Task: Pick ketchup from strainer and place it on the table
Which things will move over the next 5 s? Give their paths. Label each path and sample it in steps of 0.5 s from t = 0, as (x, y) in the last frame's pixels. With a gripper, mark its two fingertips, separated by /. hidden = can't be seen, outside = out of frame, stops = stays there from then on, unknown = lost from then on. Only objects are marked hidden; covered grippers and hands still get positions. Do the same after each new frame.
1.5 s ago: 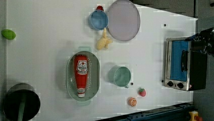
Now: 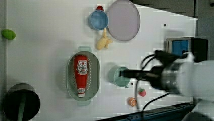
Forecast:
red ketchup bottle: (81, 74) (81, 74) (81, 74) (81, 74) (81, 74) (82, 74) (90, 75) (107, 72) (132, 62) (145, 58) (149, 60)
black robot gripper: (119, 73)/(123, 74) (91, 85)/(95, 88) (82, 81)/(86, 82) (78, 77)/(82, 78) (77, 76)/(81, 77) (77, 75)/(81, 76) (83, 76)/(87, 77) (100, 72)/(103, 73) (124, 62)/(127, 63) (137, 59)/(140, 60) (143, 60)/(146, 61)

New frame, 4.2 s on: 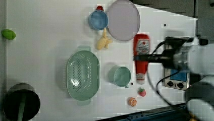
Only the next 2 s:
red ketchup bottle: (141, 57) (146, 59) (151, 61) (153, 63) (138, 63)
black robot gripper: (133, 58)/(136, 59) (139, 59)/(142, 60) (145, 61)/(148, 61) (149, 62)/(153, 63) (144, 63)/(153, 66)

